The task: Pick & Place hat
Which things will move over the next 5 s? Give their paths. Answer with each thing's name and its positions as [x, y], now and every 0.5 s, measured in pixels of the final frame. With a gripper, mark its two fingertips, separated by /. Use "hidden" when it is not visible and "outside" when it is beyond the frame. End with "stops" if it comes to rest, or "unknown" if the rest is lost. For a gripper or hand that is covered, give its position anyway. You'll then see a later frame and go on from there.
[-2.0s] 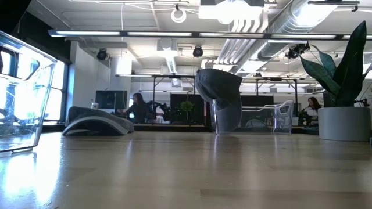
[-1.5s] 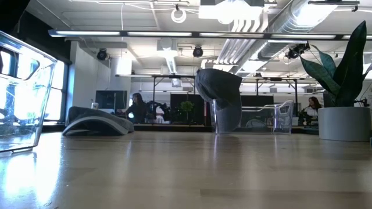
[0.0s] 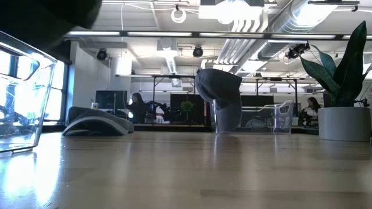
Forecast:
dark green baseball cap: [40, 17] [38, 30] [35, 41] [31, 38] [30, 38] [29, 38] [29, 38] [29, 38] [34, 41] stops
robot's left gripper: outside outside outside outside outside outside outside outside [40, 40]/[42, 39] outside outside

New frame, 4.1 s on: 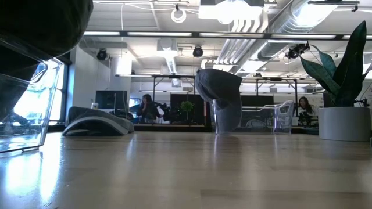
gray baseball cap: [98, 121] [98, 121] [98, 121] [98, 121] [98, 121] [98, 121] [98, 121] [97, 122] [106, 118] [149, 89] [185, 36]
robot's left gripper: [48, 29]/[49, 27] outside outside [133, 5]/[134, 3] [123, 24]/[123, 24] [112, 55]/[116, 55] [79, 88]/[92, 91] [81, 109]/[94, 112] [86, 120]/[90, 121] [144, 53]/[144, 53] [169, 13]/[169, 12]
robot's right gripper: outside outside outside outside outside outside/[311, 23] [232, 16]/[229, 33] [227, 14]/[225, 32] [220, 3]/[219, 23] outside outside

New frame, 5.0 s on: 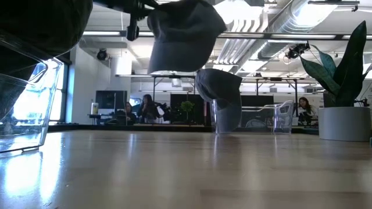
gray baseball cap: [185, 36] [179, 48] [171, 39] hidden hidden hidden hidden hidden hidden hidden hidden
robot's left gripper: [169, 13]/[169, 12] [173, 11]/[173, 11] outside outside outside outside outside outside outside outside outside
robot's right gripper: outside [194, 18]/[197, 21] [189, 23]/[190, 28] outside outside outside outside outside outside outside outside

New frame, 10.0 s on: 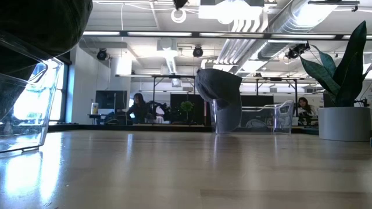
gray baseball cap: hidden [253, 17] [260, 70] [236, 85] [233, 87] [234, 80] [233, 85] [233, 85] [233, 84] [230, 86] [230, 89]
robot's left gripper: outside [179, 5]/outside [162, 20]/[166, 12] [152, 49]/[157, 44] [162, 42]/[166, 36] [162, 42]/[167, 37] [163, 41]/[168, 35] [156, 49]/[162, 44] [157, 60]/[163, 55] stops
robot's right gripper: outside outside [240, 62]/[240, 62] [217, 78]/[218, 78] [210, 71]/[214, 75] [213, 54]/[218, 62] [213, 55]/[215, 65] [214, 50]/[218, 62] [214, 48]/[217, 58] [212, 45]/[214, 59] [217, 50]/[220, 62]

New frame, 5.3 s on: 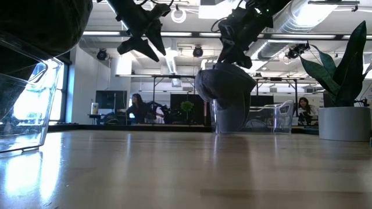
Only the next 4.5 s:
robot's left gripper: [159, 61]/[165, 55] [159, 60]/[165, 55] [165, 63]/[170, 59] [189, 82]/[189, 82] [193, 73]/[193, 72] [198, 85]/[198, 85] [186, 85]/[187, 84] [179, 46]/[180, 46] [184, 14]/[185, 13] outside
robot's right gripper: [217, 62]/[220, 66] [217, 55]/[223, 68] [224, 67]/[229, 74] [211, 76]/[212, 76] [215, 74]/[215, 74] [208, 72]/[208, 72] [214, 65]/[214, 65] [227, 40]/[227, 41] [243, 5]/[243, 5] outside

